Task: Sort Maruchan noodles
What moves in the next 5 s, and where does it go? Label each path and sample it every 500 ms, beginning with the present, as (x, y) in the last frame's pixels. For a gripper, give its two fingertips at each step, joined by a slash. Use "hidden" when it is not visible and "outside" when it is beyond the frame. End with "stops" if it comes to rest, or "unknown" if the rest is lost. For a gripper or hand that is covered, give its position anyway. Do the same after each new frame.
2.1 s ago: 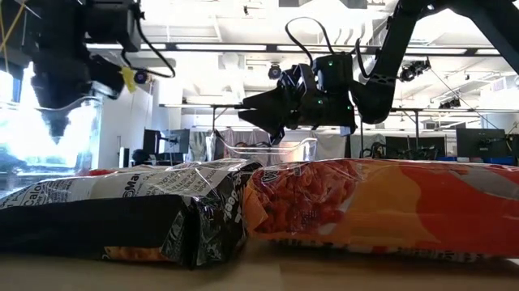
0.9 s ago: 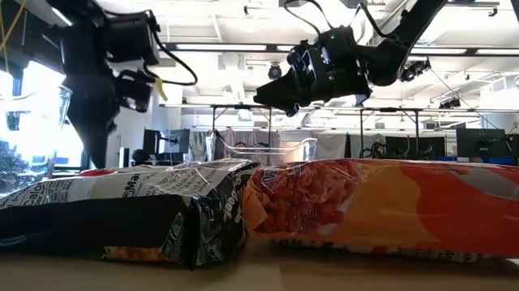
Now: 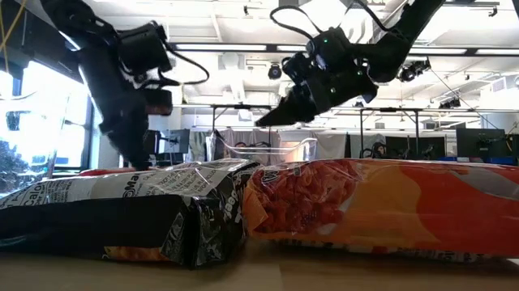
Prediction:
red-orange noodle packet: (185, 177) (187, 177) (187, 177) (191, 171) (204, 144) (211, 108) (219, 75) (214, 47) (215, 35) (217, 30) (217, 25)
robot's left gripper: (148, 173)/(148, 173) (147, 160)/(148, 158) (149, 190)/(151, 191) (175, 174)/(175, 174) (188, 122)/(188, 122) (201, 72)/(201, 72) (211, 31)/(211, 31) (212, 5)/(212, 5) outside outside outside
robot's right gripper: (260, 123)/(257, 124) (255, 139)/(253, 133) (253, 136)/(251, 130) (254, 137)/(252, 132) (250, 123)/(248, 123) (252, 93)/(250, 101) (254, 73)/(252, 88) (246, 49)/(241, 66) (248, 42)/(241, 59) (250, 38)/(243, 55) (253, 23)/(244, 41)

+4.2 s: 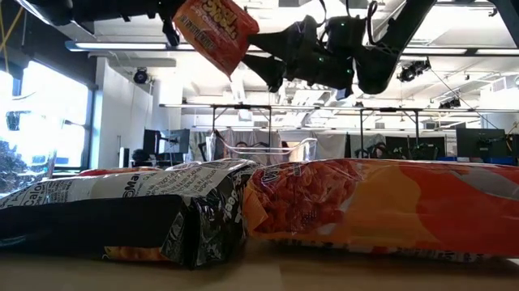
red-orange noodle packet: (217, 32) (217, 28) (217, 24) (217, 19) (218, 27) (222, 75) (211, 73) (210, 72) (209, 72) (139, 47) (68, 22)
robot's left gripper: outside outside outside outside outside (183, 26)/(183, 16) (212, 44)/(210, 36) (214, 55)/(212, 43) (216, 64)/(214, 55) (218, 72)/(216, 69) (161, 42)/(155, 37)
robot's right gripper: (249, 37)/(241, 54) (252, 39)/(245, 56) (245, 18)/(237, 36) (231, 13)/(225, 28) (230, 30)/(228, 36) (233, 79)/(232, 81) (223, 78)/(224, 79) (224, 80)/(224, 81) (222, 76)/(223, 77) (222, 75)/(223, 77) (241, 69)/(242, 71)

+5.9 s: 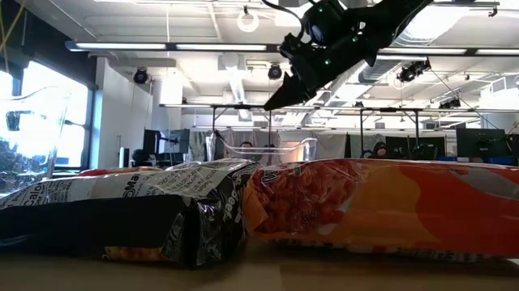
clear plastic bin: (17, 143) (17, 143) (39, 144) stops
robot's right gripper: (265, 107)/(265, 107) (261, 103)/(261, 103) (264, 108)/(264, 108) (265, 110)/(265, 110) (266, 111)/(266, 111) (267, 112)/(267, 112) (269, 115)/(269, 115) (272, 118)/(272, 118) (272, 118)/(272, 118) (273, 119)/(273, 119) (279, 131)/(279, 131)

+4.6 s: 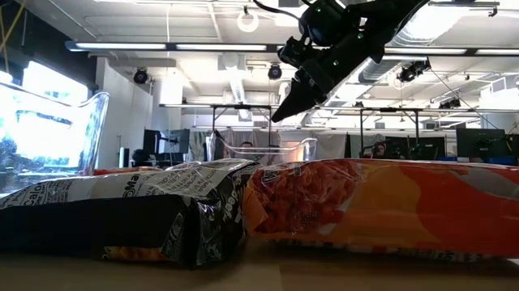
robot's left gripper: outside outside (217, 54)/(217, 54) (266, 92)/(266, 92) (265, 104)/(265, 104) (264, 106)/(264, 106) (264, 107)/(264, 107) (263, 109)/(263, 109) (263, 110)/(263, 108) (260, 128)/(260, 124) (277, 178)/(276, 173)
robot's right gripper: (273, 119)/(273, 119) (279, 132)/(279, 132) (313, 95)/(313, 95) (395, 127)/(394, 129) (403, 180)/(403, 183) (404, 194)/(404, 194) (394, 150)/(394, 151) (475, 175)/(475, 175) (371, 157)/(371, 157) (389, 182)/(389, 182) (358, 174)/(358, 174)

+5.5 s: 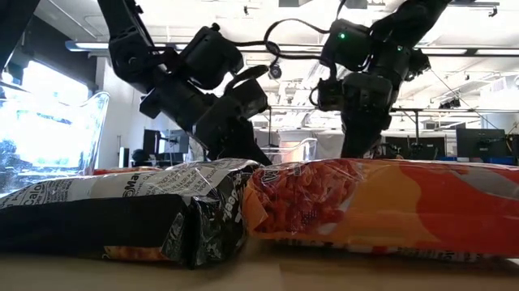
black and white noodle packet: hidden hidden (318, 168) (318, 167) (316, 162) (302, 145) (291, 99) (286, 86) (260, 47) (250, 33) (248, 34)
robot's left gripper: (281, 186)/(281, 184) (280, 179)/(280, 179) (286, 145)/(286, 145) (288, 138)/(288, 138) (288, 136)/(288, 136) (283, 110)/(283, 110) (256, 54)/(256, 54) (249, 46)/(250, 39) (250, 30)/(254, 11) (243, 36)/(246, 17) (242, 35)/(245, 17)
robot's right gripper: (341, 167)/(341, 167) (348, 133)/(347, 138) (363, 151)/(369, 173) (357, 143)/(361, 168) (339, 146)/(339, 169) (326, 136)/(325, 140) (313, 94)/(313, 97) (293, 82)/(295, 80) (265, 38)/(267, 34) (262, 34)/(263, 30) (258, 40)/(259, 36)

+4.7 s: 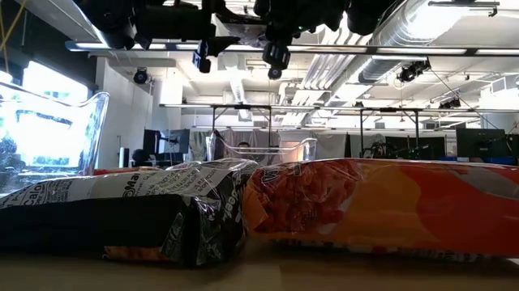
black and white noodle packet: (249, 32) (247, 36) (245, 40) (245, 41) (244, 41) (242, 43) (238, 40) (234, 36) (235, 54) (239, 87) (239, 112)
robot's left gripper: (241, 37)/(245, 19) (242, 34)/(246, 16) (245, 41)/(249, 20) (237, 58)/(246, 30) (237, 59)/(244, 30) (251, 56)/(257, 27) (250, 49)/(253, 32) (248, 42)/(249, 37) (225, 55)/(228, 51) (235, 88)/(239, 85) (237, 120)/(242, 117)
robot's right gripper: (261, 34)/(262, 31) (258, 41)/(259, 37) (257, 44)/(258, 41) (256, 44)/(257, 41) (253, 43)/(254, 40) (246, 48)/(246, 45) (244, 47)/(245, 42) (254, 53)/(258, 39) (297, 72)/(297, 71) (303, 85)/(303, 85) (300, 85)/(300, 85)

